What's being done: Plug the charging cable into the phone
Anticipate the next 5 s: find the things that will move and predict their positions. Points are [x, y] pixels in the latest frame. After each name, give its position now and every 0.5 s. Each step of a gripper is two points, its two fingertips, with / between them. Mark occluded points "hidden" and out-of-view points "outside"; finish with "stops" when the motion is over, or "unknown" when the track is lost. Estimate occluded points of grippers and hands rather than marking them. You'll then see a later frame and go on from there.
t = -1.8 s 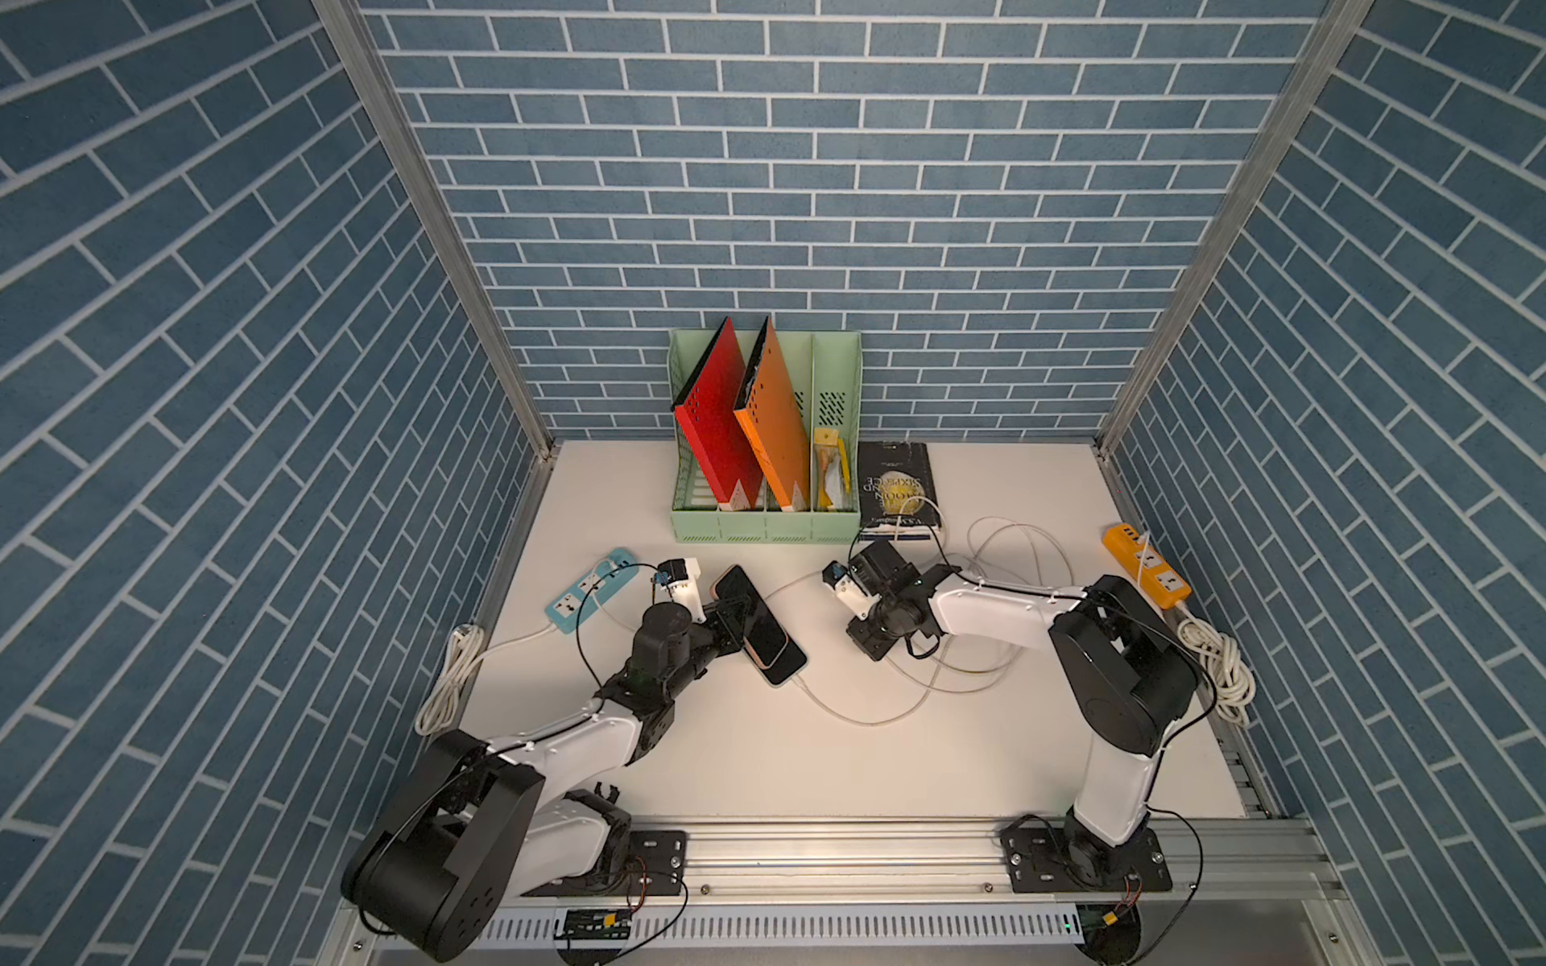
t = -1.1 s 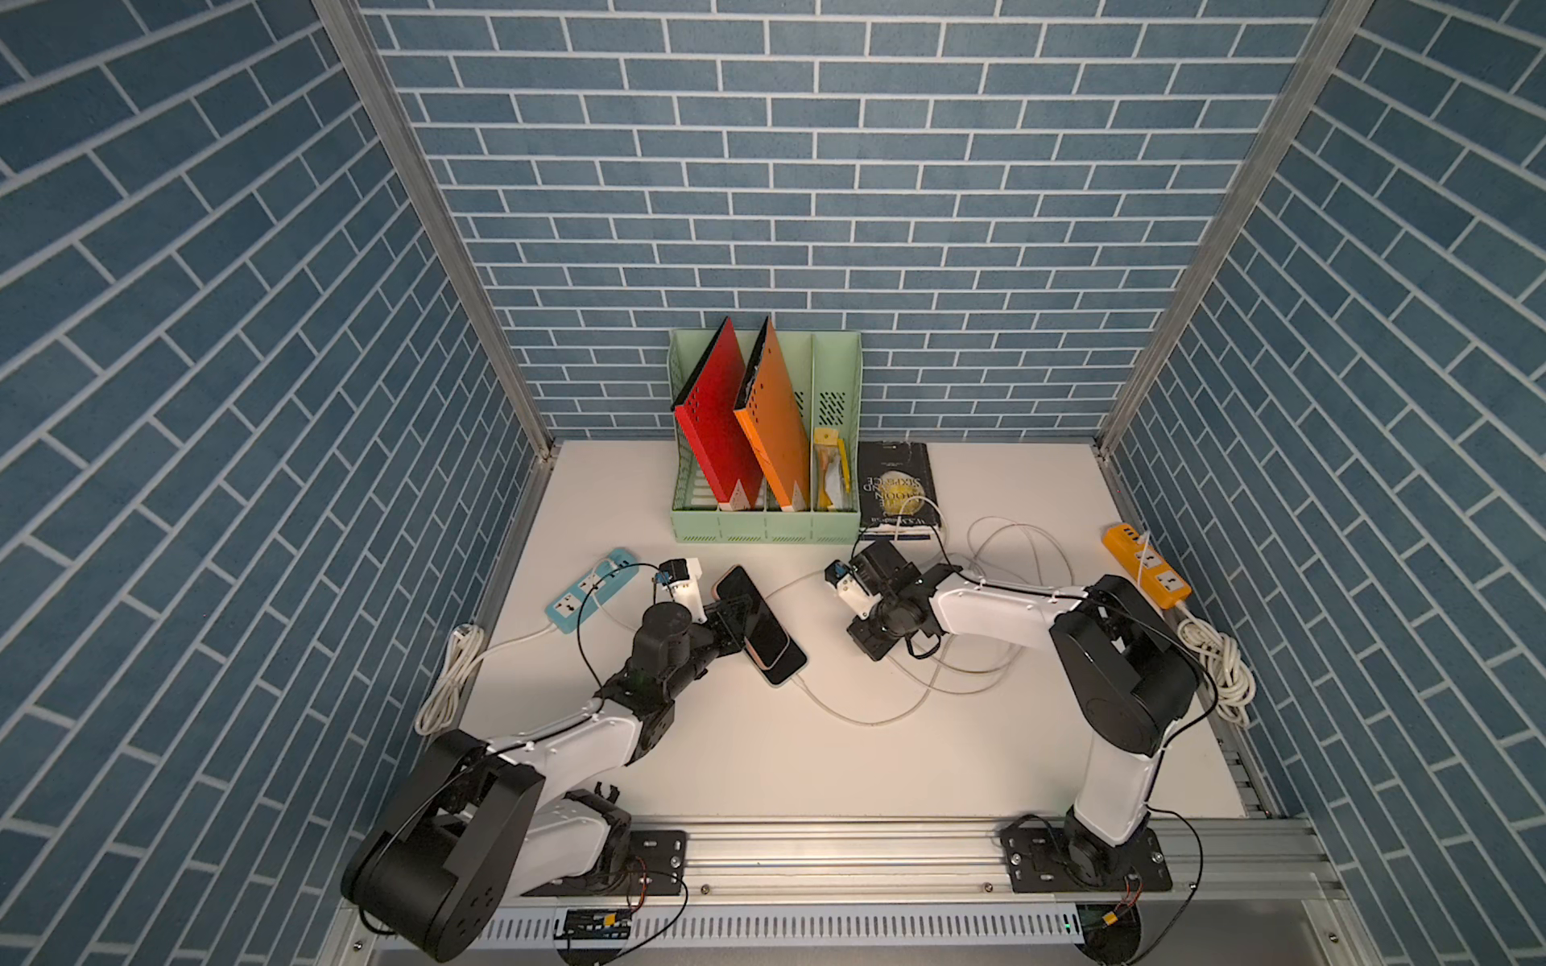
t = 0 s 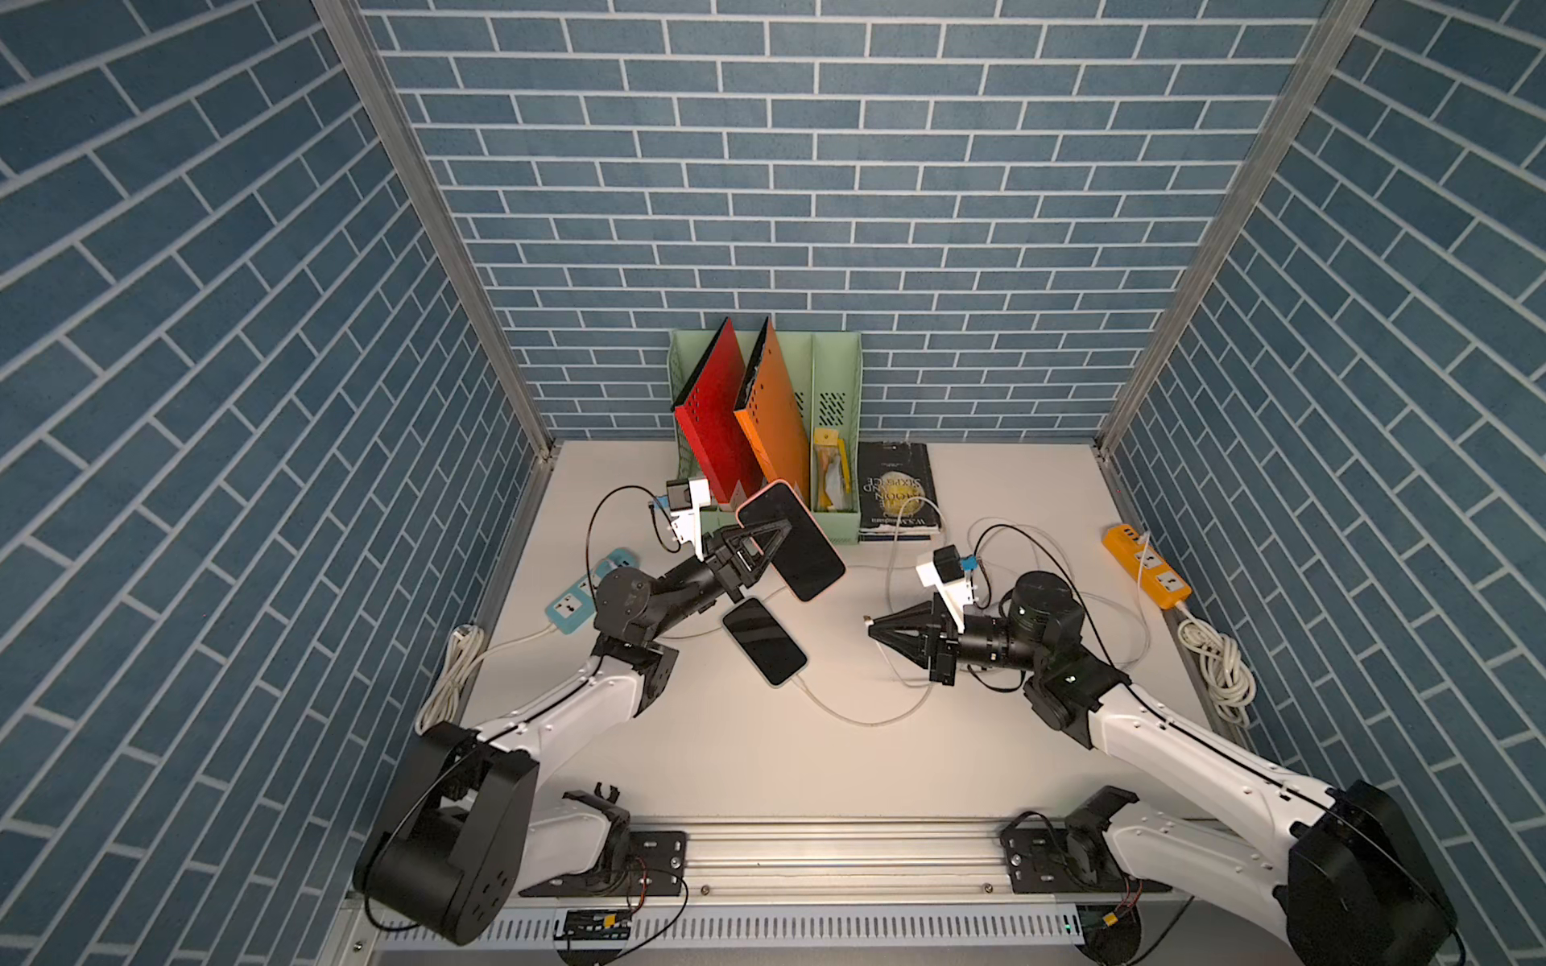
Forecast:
black phone with pink case: [790, 539] [807, 563] stops
robot's left gripper: [787, 521]/[788, 523] [806, 544]/[805, 544] stops
robot's right gripper: [870, 628]/[870, 626] [860, 638]/[860, 636] [851, 641]/[851, 640] [847, 641]/[847, 640] [843, 636]/[842, 634] stops

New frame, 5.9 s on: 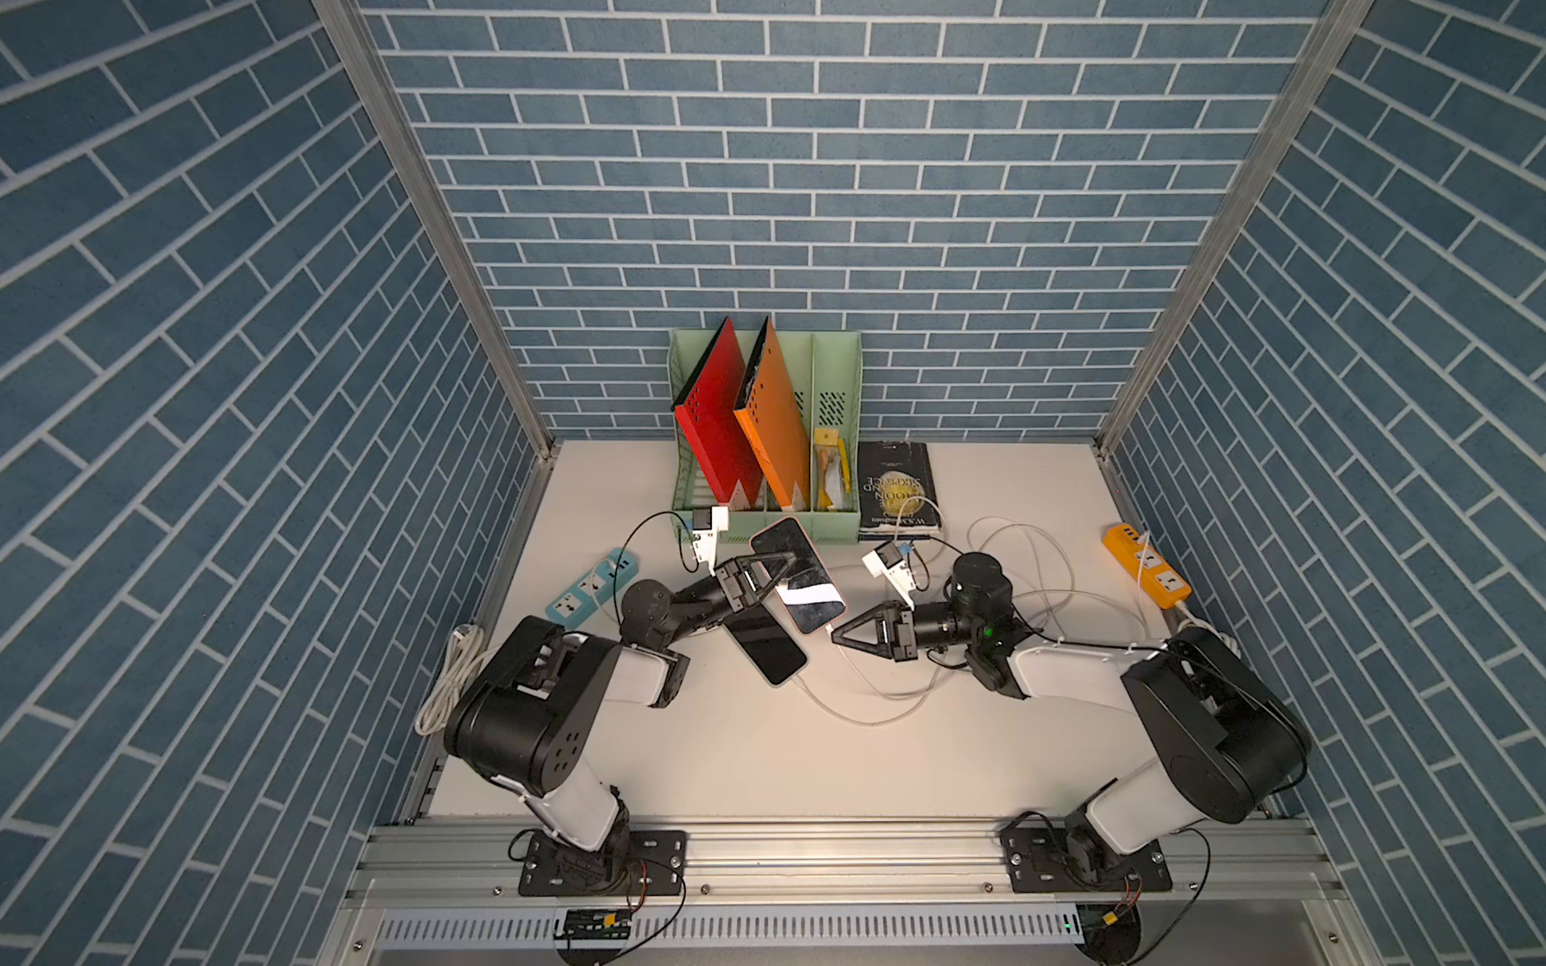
black phone with pink case: [797, 575] [795, 572] [800, 582] [809, 601] stops
robot's left gripper: [796, 558]/[797, 558] [795, 557]/[795, 556] [799, 564]/[800, 564] [808, 585]/[808, 583] [809, 573]/[811, 571] [791, 584]/[812, 573] [737, 567]/[784, 553] [622, 582]/[687, 571] [585, 604]/[651, 591] [584, 574]/[647, 564] [591, 570]/[653, 563]
robot's right gripper: [833, 634]/[833, 634] [826, 628]/[825, 627] [826, 618]/[825, 615] [867, 583]/[883, 575] [876, 599]/[896, 591] [877, 599]/[897, 591] [882, 601]/[905, 593] [968, 589]/[1021, 586] [1032, 591]/[1100, 602] [1039, 564]/[1104, 573] [1033, 564]/[1097, 571]

